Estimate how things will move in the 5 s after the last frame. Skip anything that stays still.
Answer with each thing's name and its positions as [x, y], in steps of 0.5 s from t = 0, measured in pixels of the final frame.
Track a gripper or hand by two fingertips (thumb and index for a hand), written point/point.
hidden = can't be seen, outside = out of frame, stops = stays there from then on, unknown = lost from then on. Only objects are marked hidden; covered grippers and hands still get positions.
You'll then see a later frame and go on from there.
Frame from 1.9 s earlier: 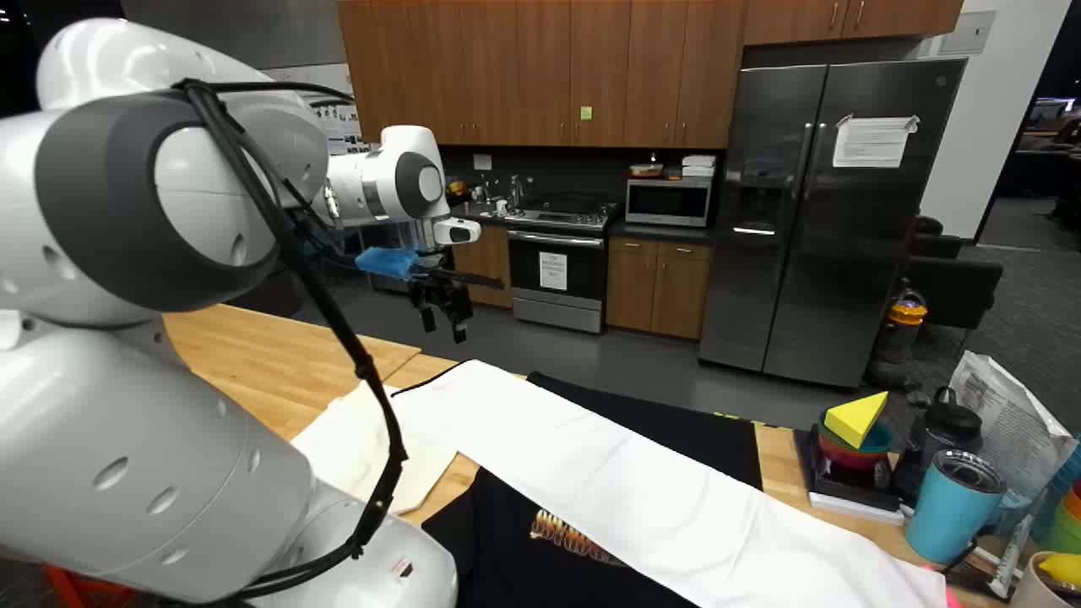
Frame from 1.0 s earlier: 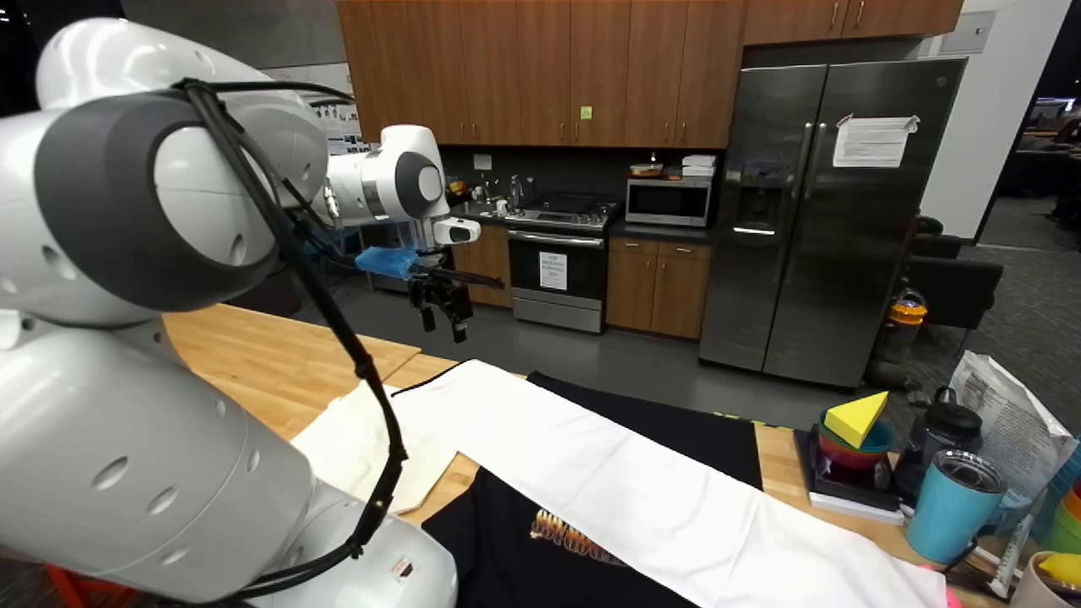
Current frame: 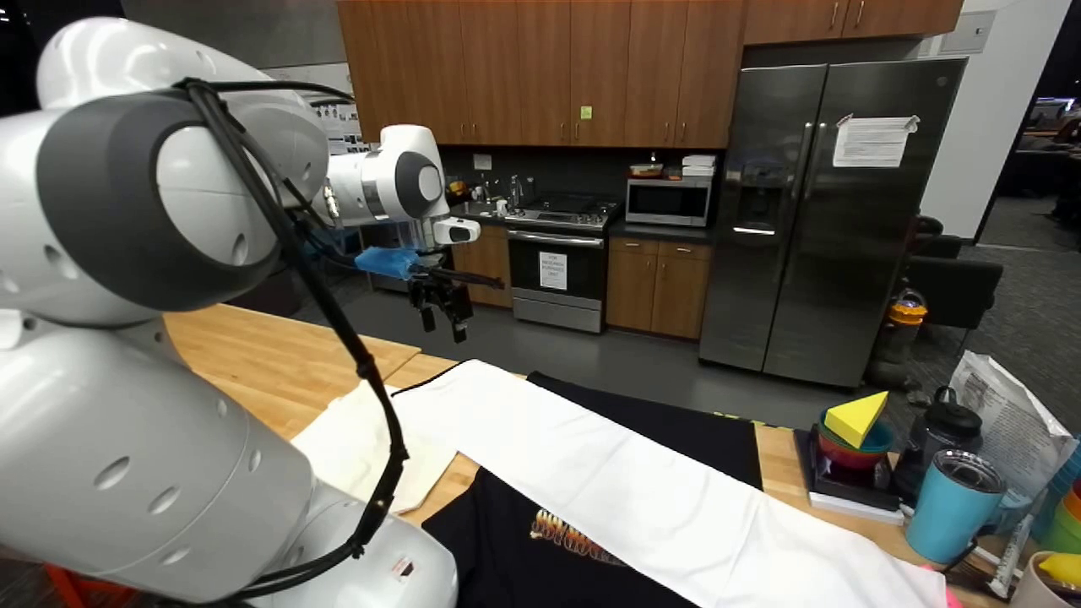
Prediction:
gripper: [461, 344]/[433, 334] [460, 309]/[430, 303] [454, 286]/[422, 283] [441, 295]/[412, 289] [433, 310]/[408, 303] [428, 332]/[406, 326] [428, 353]/[407, 346] [423, 359]/[403, 351] [417, 352]/[399, 340] [419, 364]/[402, 353] [422, 374]/[406, 365]

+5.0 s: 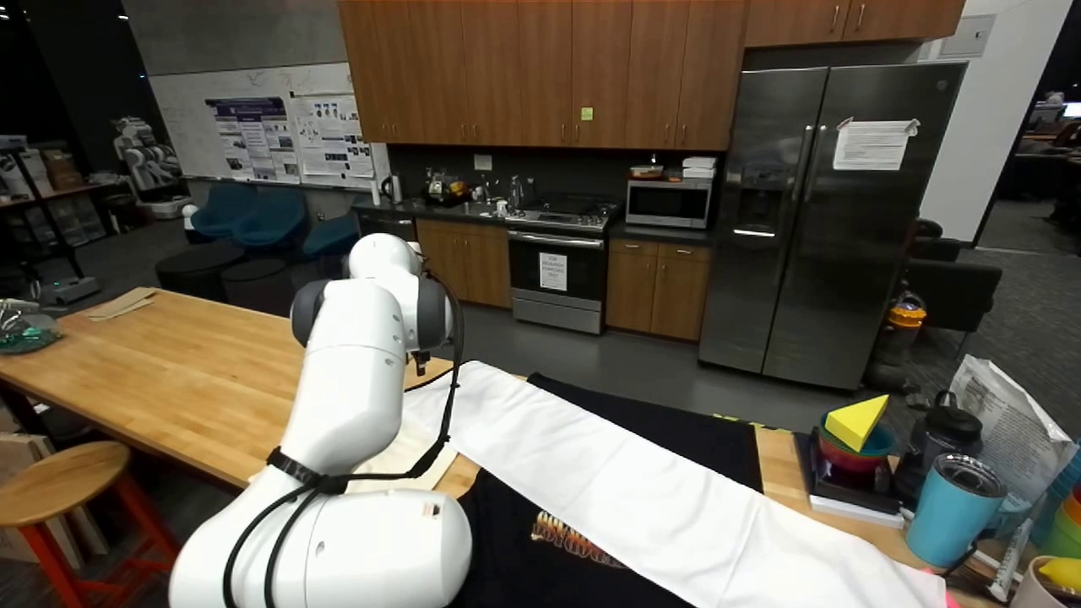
gripper: [422, 374]/[406, 365] [421, 388]/[407, 378] [417, 391]/[403, 383] [415, 395]/[400, 389] [413, 397]/[399, 390] [411, 402]/[400, 397] [412, 400]/[404, 395] [425, 384]/[413, 374] [431, 381]/[419, 372] [428, 384]/[416, 376] [415, 386]/[403, 374]

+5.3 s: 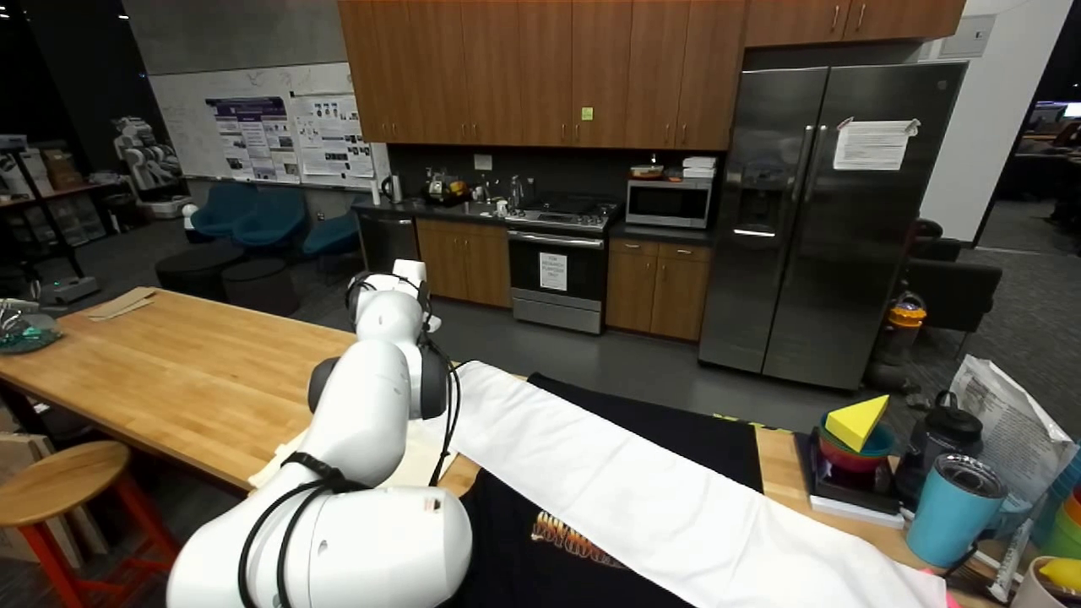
white bottle: hidden hidden hidden hidden hidden hidden hidden [1040, 161] [1053, 172] [1046, 190] [1049, 209]
human hand: outside outside outside outside outside outside outside [1047, 141]/[1045, 146] [1057, 146]/[1055, 151] [1050, 160]/[1047, 165] [1059, 177]/[1056, 182]
gripper: [409, 388]/[397, 376] [408, 381]/[395, 369] [405, 383]/[393, 375] [402, 391]/[390, 386] [405, 405]/[393, 401] [408, 408]/[398, 403] [417, 400]/[406, 394] [416, 402]/[410, 400] [419, 395]/[419, 395] [440, 350]/[439, 350] [445, 295]/[444, 294]

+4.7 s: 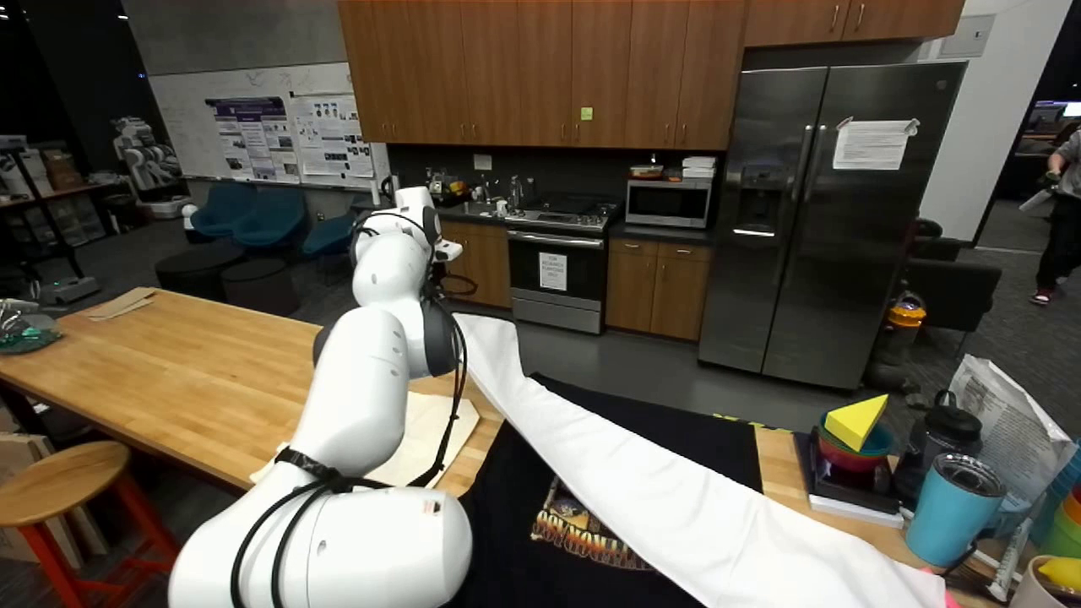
long white cloth: [665, 485] [643, 469] [630, 462] [617, 456] [612, 462] [612, 470] [615, 475] [619, 480] [620, 481] stops
white bottle: [1037, 201] [1059, 217] [1044, 233] [1026, 250] [945, 274] [894, 287] hidden hidden hidden hidden hidden
human hand: [1051, 174]/[1047, 179] [1066, 180]/[1063, 185] [1053, 190]/[1049, 196] [1038, 201]/[1033, 207] [956, 225]/[952, 235] [830, 242]/[826, 253] [670, 246]/[667, 255] [511, 251]/[508, 258] outside [280, 270]/[282, 279] [194, 280]/[195, 287]
gripper: [444, 323]/[444, 322] [444, 273]/[443, 273] [441, 244]/[441, 243] [424, 246]/[423, 246] [411, 255]/[409, 255] [416, 275]/[414, 275] [432, 272]/[431, 271] [449, 291]/[448, 291] [449, 308]/[449, 308] [457, 319]/[457, 319] [493, 317]/[493, 317]

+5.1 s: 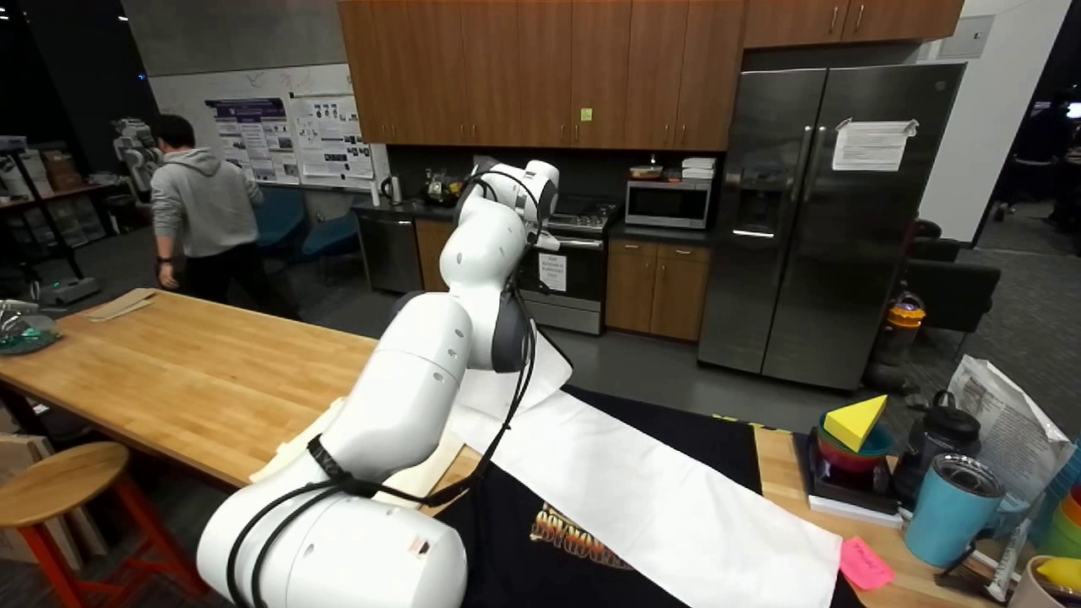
long white cloth: [628, 481] [631, 470] [638, 463] [640, 462] [633, 467] [623, 473] [607, 477] [608, 479] [611, 480] [611, 484] [618, 488]
human hand: [171, 282]/[172, 289] [80, 241]/[80, 247] [49, 236]/[48, 242] [52, 220]/[51, 227] outside outside outside outside outside outside outside
gripper: [504, 313]/[504, 313] [532, 284]/[532, 283] [541, 248]/[540, 247] [529, 242]/[528, 241] [492, 268]/[491, 268] [413, 286]/[412, 285] [331, 325]/[329, 325] [354, 323]/[354, 324] [395, 319]/[394, 319] [409, 332]/[408, 332] [415, 365]/[413, 365]

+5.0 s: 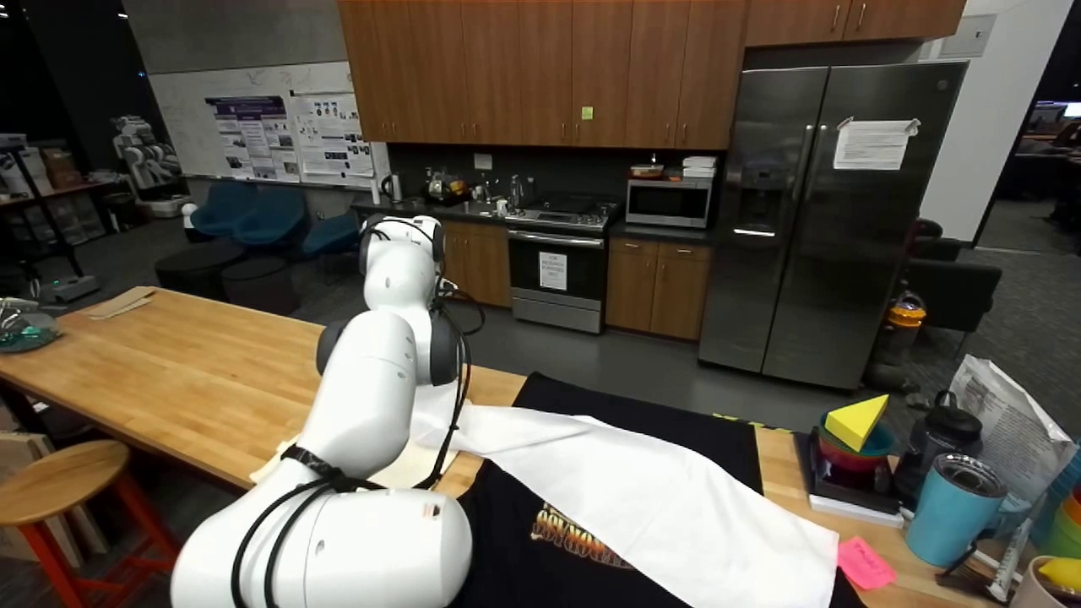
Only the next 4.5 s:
long white cloth: [618, 488] [618, 490] [616, 485] [615, 477] [613, 469] [613, 465] [606, 454] [589, 437] [571, 428] [561, 426]
gripper: [415, 365]/[413, 365] [417, 383]/[415, 383] [416, 357]/[414, 357] [415, 316]/[414, 316] [420, 296]/[420, 295] [427, 286]/[426, 286] [439, 276]/[439, 276] [421, 253]/[422, 253] [380, 247]/[381, 246] [353, 240]/[355, 240]

